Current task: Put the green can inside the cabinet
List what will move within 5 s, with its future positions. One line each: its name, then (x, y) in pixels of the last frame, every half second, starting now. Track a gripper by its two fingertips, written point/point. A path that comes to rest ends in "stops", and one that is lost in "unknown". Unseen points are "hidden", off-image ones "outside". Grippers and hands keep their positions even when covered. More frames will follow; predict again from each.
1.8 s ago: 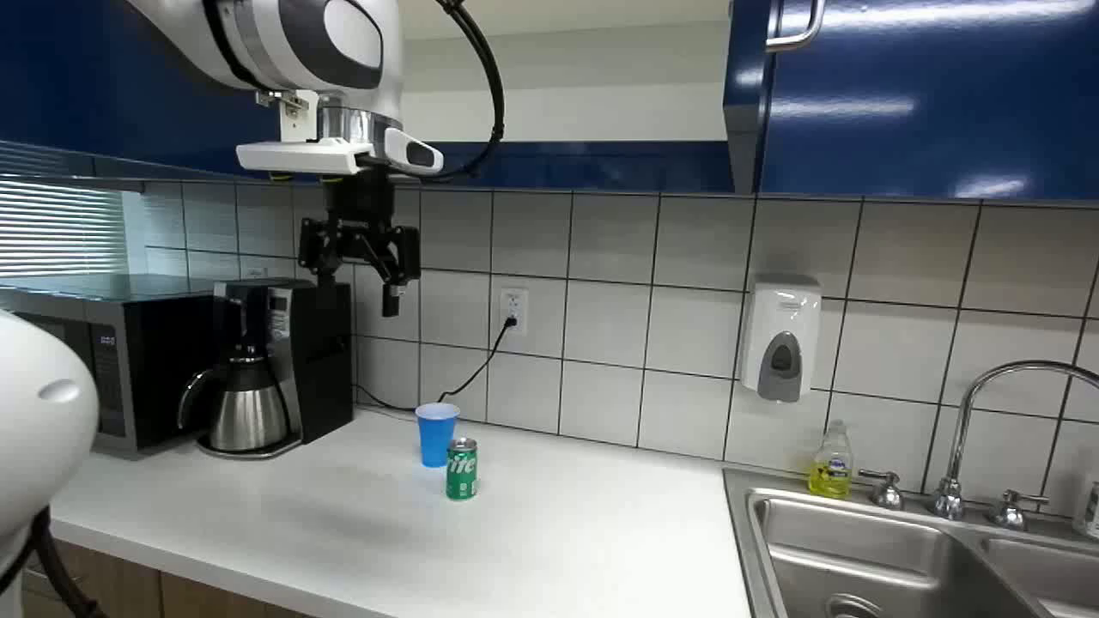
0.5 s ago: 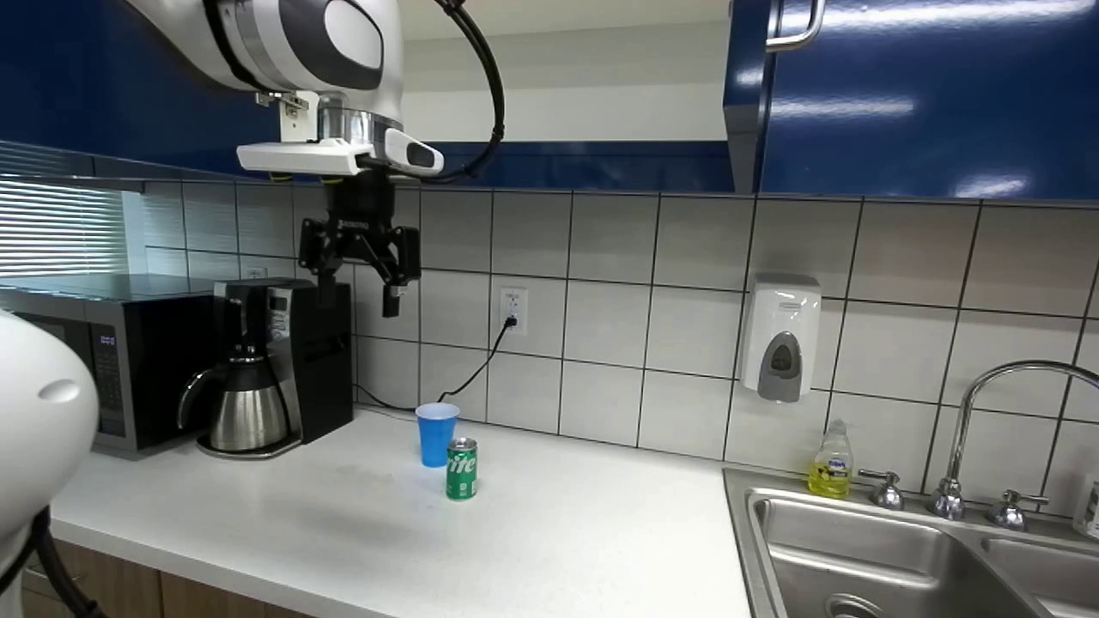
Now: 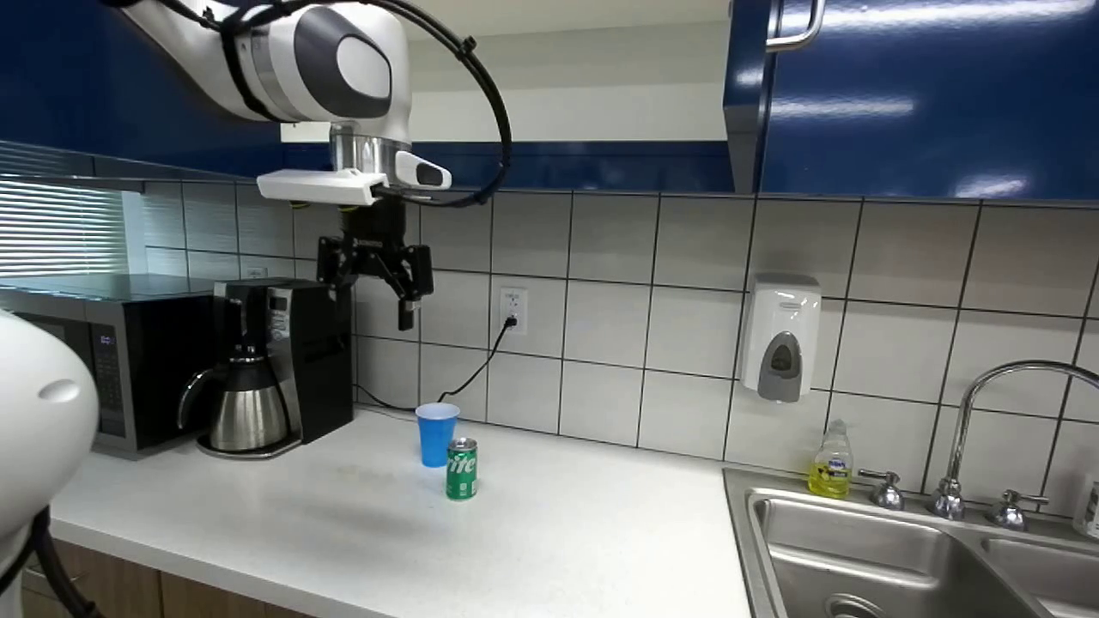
gripper: (407, 329)/(348, 322) (423, 381)/(366, 374) (440, 428)/(386, 422) (460, 456)/(410, 450) (477, 471)/(429, 466) (476, 472)/(431, 469) (480, 467)/(436, 465) (482, 466)/(439, 466) (480, 466)/(443, 465) stops

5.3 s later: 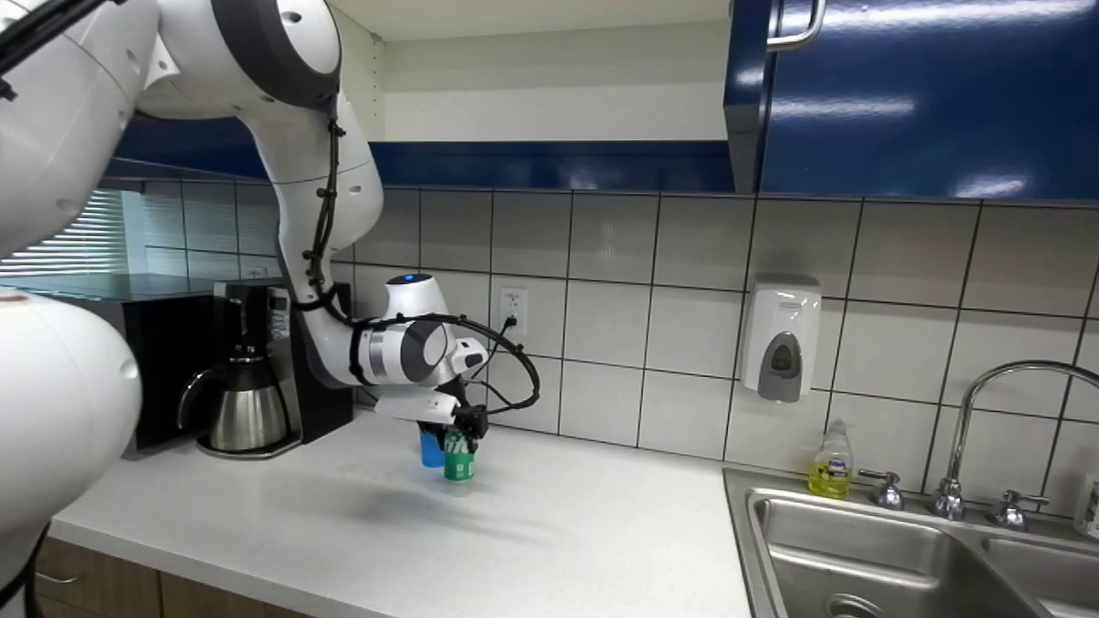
green soda can: (459, 450) (436, 406) (414, 363) (392, 317) (376, 239) (377, 176) (379, 117) (389, 102) (398, 88) (410, 90) (420, 102)
gripper: (473, 449)/(446, 448) (459, 424)/(430, 423) (438, 382)/(406, 382) (413, 316)/(379, 317) (398, 236)/(363, 239) (390, 169)/(355, 173) (399, 113)/(364, 118) (408, 92)/(375, 96) (417, 86)/(386, 89) (426, 87)/(396, 89) (437, 101)/(409, 103)

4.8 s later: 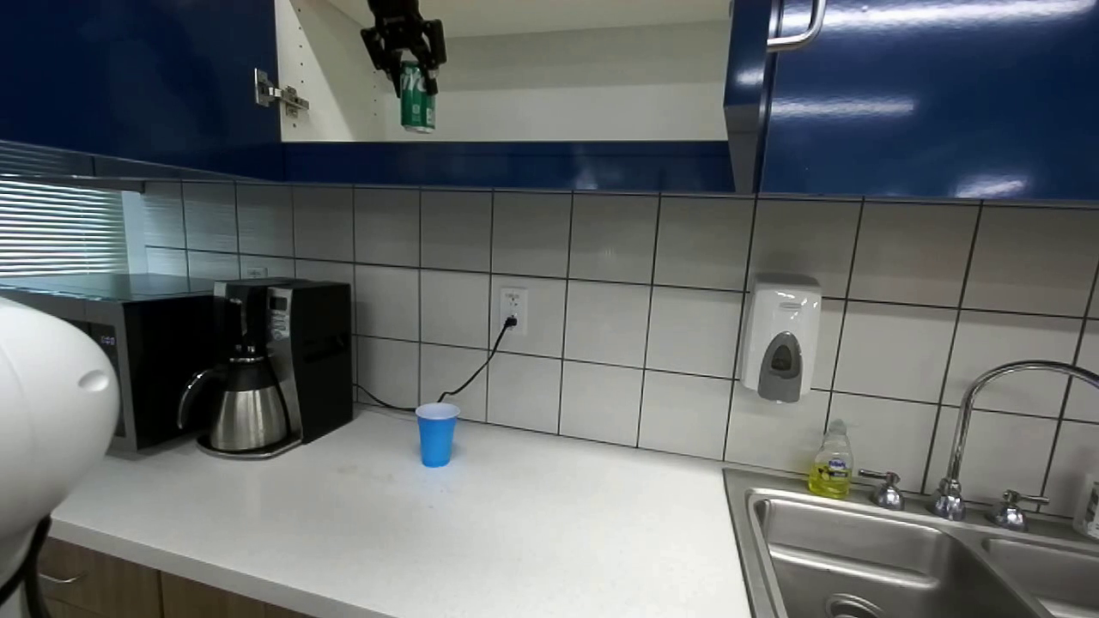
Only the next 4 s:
gripper: (434, 95)/(405, 98) (440, 109)/(413, 110) (443, 110)/(416, 112) (452, 102)/(413, 105) (450, 97)/(410, 99) (441, 79)/(400, 81) (428, 67)/(384, 69) (412, 87)/(363, 91) (400, 145)/(349, 148)

